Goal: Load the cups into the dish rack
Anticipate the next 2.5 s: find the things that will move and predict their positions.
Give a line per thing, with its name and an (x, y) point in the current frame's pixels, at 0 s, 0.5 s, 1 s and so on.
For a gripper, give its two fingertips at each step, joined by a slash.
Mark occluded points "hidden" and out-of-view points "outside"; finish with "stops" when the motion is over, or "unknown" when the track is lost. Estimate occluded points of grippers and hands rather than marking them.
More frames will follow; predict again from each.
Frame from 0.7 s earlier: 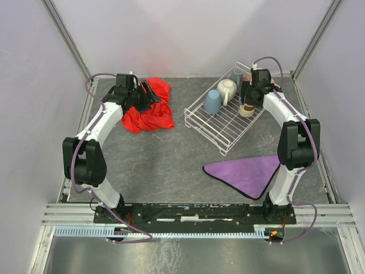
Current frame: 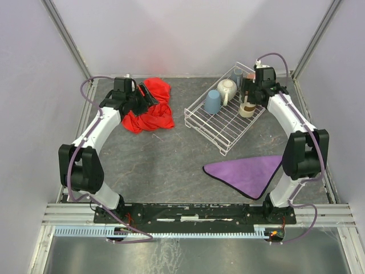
robot's left gripper: (148, 110)/(158, 102) (136, 109)/(152, 99) (109, 126)/(128, 121) (116, 141)/(133, 138) (118, 132)/(135, 130) (119, 132)/(136, 130)
robot's right gripper: (243, 99)/(261, 101) (249, 92)/(269, 97) (256, 104)/(277, 110) (256, 111)/(277, 116) (256, 136)/(275, 139) (254, 133)/(273, 135)

